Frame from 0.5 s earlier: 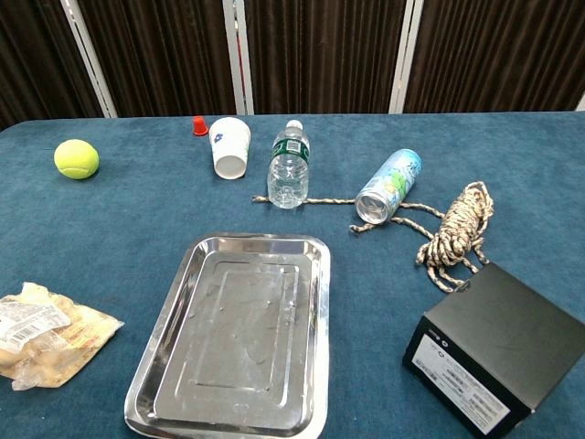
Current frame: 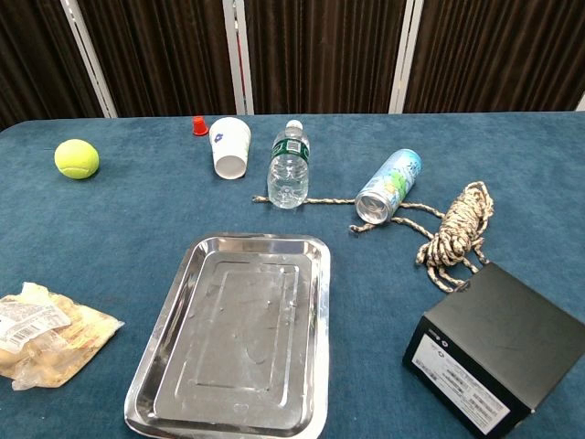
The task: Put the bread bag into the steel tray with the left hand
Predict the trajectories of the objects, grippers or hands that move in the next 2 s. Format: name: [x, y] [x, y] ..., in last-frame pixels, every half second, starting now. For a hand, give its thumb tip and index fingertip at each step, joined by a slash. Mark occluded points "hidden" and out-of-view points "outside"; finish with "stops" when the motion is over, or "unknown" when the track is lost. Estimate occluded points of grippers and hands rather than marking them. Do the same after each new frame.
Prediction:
bread bag: [48, 336] [48, 336] [38, 326] [91, 196] [278, 293]
left robot hand: outside [0, 311]/[40, 241] [38, 348]/[49, 275] [117, 216]/[110, 141] [188, 242]/[222, 126]

